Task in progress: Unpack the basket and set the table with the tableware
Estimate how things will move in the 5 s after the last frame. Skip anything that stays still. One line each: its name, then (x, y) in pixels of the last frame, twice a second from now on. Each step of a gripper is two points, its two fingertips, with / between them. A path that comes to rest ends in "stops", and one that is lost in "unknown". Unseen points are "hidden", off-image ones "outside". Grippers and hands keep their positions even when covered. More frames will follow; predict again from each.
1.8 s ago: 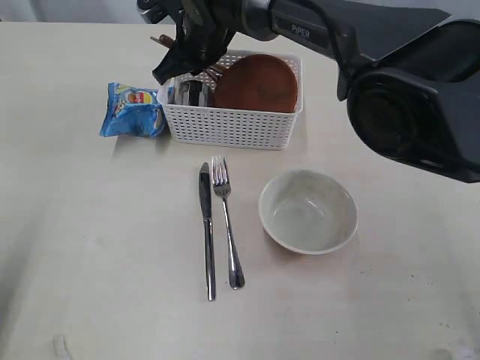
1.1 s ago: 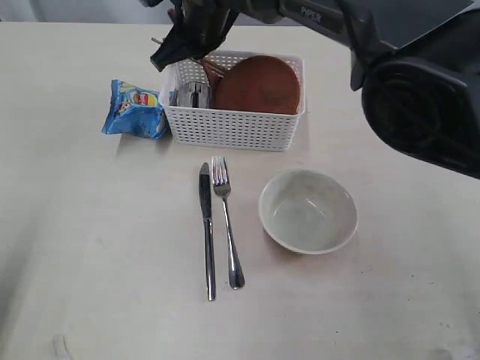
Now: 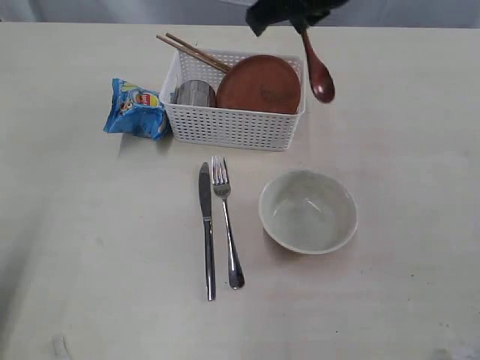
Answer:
red-brown wooden spoon: (313, 56) (296, 117) (284, 171) (287, 190) (285, 198) (281, 205) stops
robot's right gripper: (295, 30)/(303, 25) (302, 156)/(310, 152) (274, 164)/(281, 159) (277, 186)/(281, 178) (276, 194)/(282, 182) (261, 170)/(276, 147) (207, 54)/(233, 45) (258, 44)/(287, 41) (270, 64)/(295, 58) (265, 73)/(288, 66) (267, 88)/(289, 80)

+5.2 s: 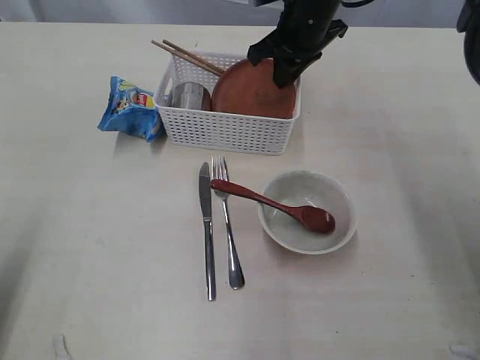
round brown plate: (253, 92) (253, 70) (259, 31) (371, 38) (345, 102) (337, 114) (332, 121) stops
white plastic basket: (229, 103) (229, 103) (229, 103) (229, 103) (228, 103) (226, 102) (224, 101) (224, 101) (208, 99) (168, 92) (151, 89)
blue chip bag: (132, 110) (132, 110) (132, 110) (132, 110) (132, 110) (129, 110) (127, 110) (127, 110) (110, 109) (68, 107) (51, 106)
steel cup: (191, 100) (192, 101) (192, 101) (192, 101) (191, 100) (189, 100) (187, 100) (187, 100) (176, 98) (150, 94) (143, 92)
wooden chopstick: (224, 73) (224, 73) (224, 73) (224, 73) (224, 73) (222, 72) (221, 72) (221, 72) (204, 72) (161, 72) (145, 72)
wooden chopstick: (218, 74) (218, 74) (218, 74) (218, 74) (218, 73) (216, 73) (215, 73) (215, 73) (199, 73) (161, 74) (146, 74)
robot's right gripper: (275, 88)/(283, 85) (275, 50)/(281, 47) (286, 1)/outside (423, 44)/(431, 46) (371, 99)/(377, 102) (360, 106)/(371, 113) (365, 76)/(389, 87) (282, 63)/(313, 71) (268, 93)/(276, 95) (217, 80)/(219, 81) (193, 47)/(222, 59)

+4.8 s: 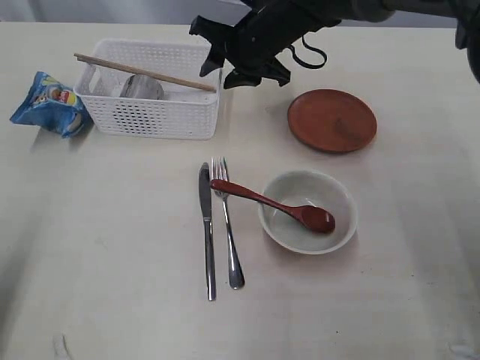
robot's left gripper: outside outside outside outside outside outside outside (61, 24)/(93, 50) (76, 29)/(101, 55) (126, 45)/(132, 77) (122, 54)/(118, 85)
robot's right gripper: (200, 72)/(224, 85) (177, 23)/(206, 25) (175, 59)/(198, 58) outside outside outside outside outside outside outside outside

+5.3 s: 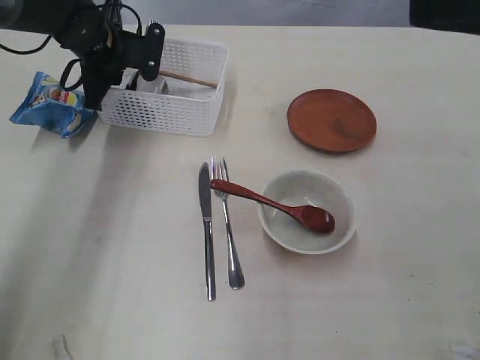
blue chip bag: (51, 106) (51, 106) (51, 106) (51, 106) (51, 106) (51, 106) (51, 106) (49, 100) (42, 86) (39, 64) (67, 23)
wooden chopstick: (147, 69) (140, 60) (136, 32) (127, 111) (113, 190) (101, 220) (96, 229) stops
wooden chopstick: (149, 71) (147, 64) (143, 33) (134, 109) (120, 188) (126, 229) (137, 250) (141, 253) stops
robot's left gripper: (123, 61)/(118, 82) (107, 53)/(107, 56) (93, 16)/(94, 20) (98, 142)/(100, 145) (79, 243)/(81, 245) (73, 243)/(86, 257) (34, 185)/(76, 201) outside/(34, 111) (36, 111)/(56, 107) (22, 48)/(23, 47) outside
robot's right gripper: (412, 3)/(412, 3) (411, 6)/(412, 6) (415, 37)/(416, 37) (418, 79)/(419, 79) (420, 93)/(421, 93) (421, 98)/(421, 98) (422, 107)/(423, 107) (422, 108)/(423, 108) (423, 112)/(424, 111) (412, 122)/(427, 114) (324, 111)/(367, 97)

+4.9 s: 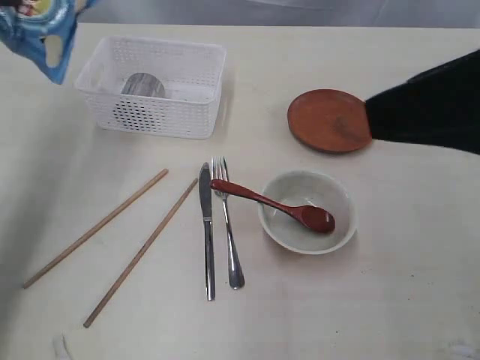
blue chip bag: (43, 19) (161, 41) (163, 51) (165, 49) (190, 56) (291, 34) (334, 96) (338, 106) (340, 101) (355, 110) (347, 112)
robot's left gripper: outside (145, 18)/(146, 18) (149, 24)/(150, 23) (154, 21)/(155, 20) (124, 33)/(181, 24) outside outside outside outside (46, 24)/(120, 32) (48, 30)/(121, 41)
robot's right gripper: (363, 120)/(404, 98) (204, 74)/(267, 82) (159, 31)/(217, 58) (151, 24)/(184, 42) (176, 40)/(194, 46) (291, 5)/(309, 11) (345, 96)/(358, 102) (331, 110)/(362, 125) (339, 78)/(377, 93) (377, 49)/(418, 63) (412, 80)/(412, 80)

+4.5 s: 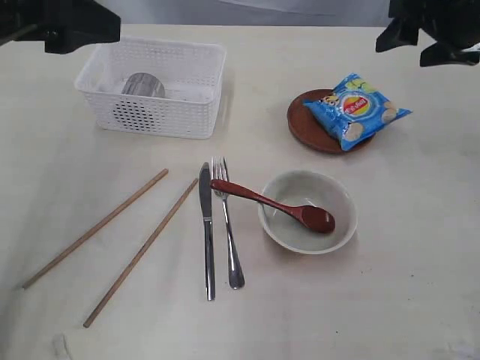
blue chip bag: (355, 110) (347, 112) (339, 113) (334, 114) stops
wooden chopstick: (95, 228) (95, 228) (95, 228) (95, 228) (95, 228) (95, 228) (96, 228) (98, 230) (123, 232) (220, 207) (286, 207)
robot's left gripper: (46, 24)/(120, 32) (48, 30)/(121, 41) (47, 28)/(120, 40) (67, 155)/(123, 166) (94, 188)/(113, 211) (96, 212)/(114, 235) (103, 217)/(119, 239) (109, 225)/(112, 229) (97, 222)/(100, 225) (189, 136)/(193, 136) (318, 194)/(322, 194)
robot's right gripper: (377, 49)/(418, 63) (412, 80)/(412, 80) (365, 109)/(365, 109) (417, 16)/(417, 16) (388, 46)/(388, 46) (376, 78)/(376, 78) (369, 88)/(369, 88) (367, 96)/(367, 96) (367, 97)/(367, 97) (389, 92)/(389, 92) (416, 90)/(416, 90)

